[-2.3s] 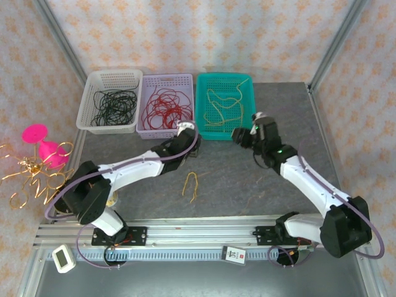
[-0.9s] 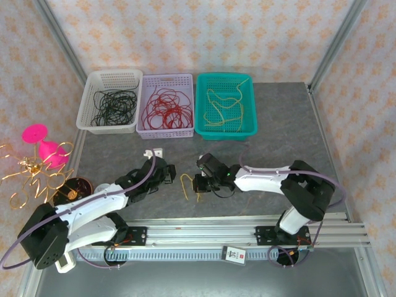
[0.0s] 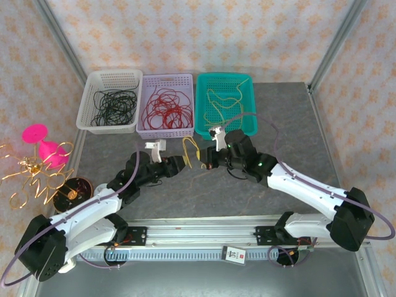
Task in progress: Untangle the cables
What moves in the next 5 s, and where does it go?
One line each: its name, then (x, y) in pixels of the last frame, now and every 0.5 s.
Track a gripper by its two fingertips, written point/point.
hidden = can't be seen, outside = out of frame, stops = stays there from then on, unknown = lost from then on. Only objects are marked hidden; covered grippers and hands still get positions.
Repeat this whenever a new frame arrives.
yellow cable: (192, 148) (191, 148) (191, 149) (190, 149) (190, 148) (188, 145) (187, 147) (183, 144) (181, 134) (190, 137) (203, 136)
robot's left gripper: (181, 159)/(187, 158) (184, 160)/(189, 159) (180, 161)/(185, 161) (182, 162)/(187, 161) (186, 159)/(189, 158) (176, 153)/(176, 152) (167, 147)/(167, 146) (162, 134)/(162, 134) (163, 126)/(163, 126) (170, 119)/(170, 119) (185, 117)/(185, 117)
robot's right gripper: (198, 153)/(198, 153) (197, 153)/(197, 153) (198, 153)/(198, 153) (196, 153)/(196, 153) (195, 153)/(195, 153) (204, 149)/(204, 149) (220, 151)/(220, 151) (219, 173)/(222, 172) (211, 144)/(221, 139) (191, 148)/(200, 142) (194, 113)/(203, 110)

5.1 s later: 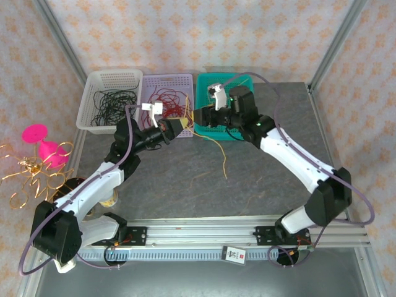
yellow cable: (205, 136) (204, 137) (200, 135) (197, 130) (210, 115) (223, 101) (220, 102) (218, 103) (217, 106) stops
robot's left gripper: (186, 119)/(186, 119) (187, 120)/(187, 120) (186, 118)/(186, 118) (176, 110)/(176, 110) (179, 117)/(181, 117) (175, 123)/(178, 124) (175, 127)/(177, 128) (174, 129)/(176, 129) (174, 131)/(176, 131) stops
robot's right gripper: (192, 114)/(200, 111) (188, 120)/(189, 120) (203, 117)/(203, 117) (225, 122)/(225, 122) (230, 104)/(230, 104) (253, 93)/(253, 93) (258, 93)/(258, 93) (249, 96)/(249, 96) (237, 110)/(237, 110) (234, 110)/(239, 111) (237, 102)/(244, 103)

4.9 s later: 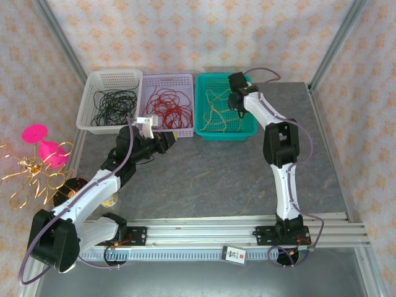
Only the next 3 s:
robot's left gripper: (174, 133)/(176, 133) (173, 134)/(175, 134) (157, 143)/(163, 143) (132, 148)/(148, 144) (106, 149)/(129, 144) (110, 141)/(132, 137) (112, 136)/(134, 132)
robot's right gripper: (235, 106)/(241, 107) (260, 115)/(271, 118) (282, 144)/(295, 151) (276, 134)/(296, 143) stops

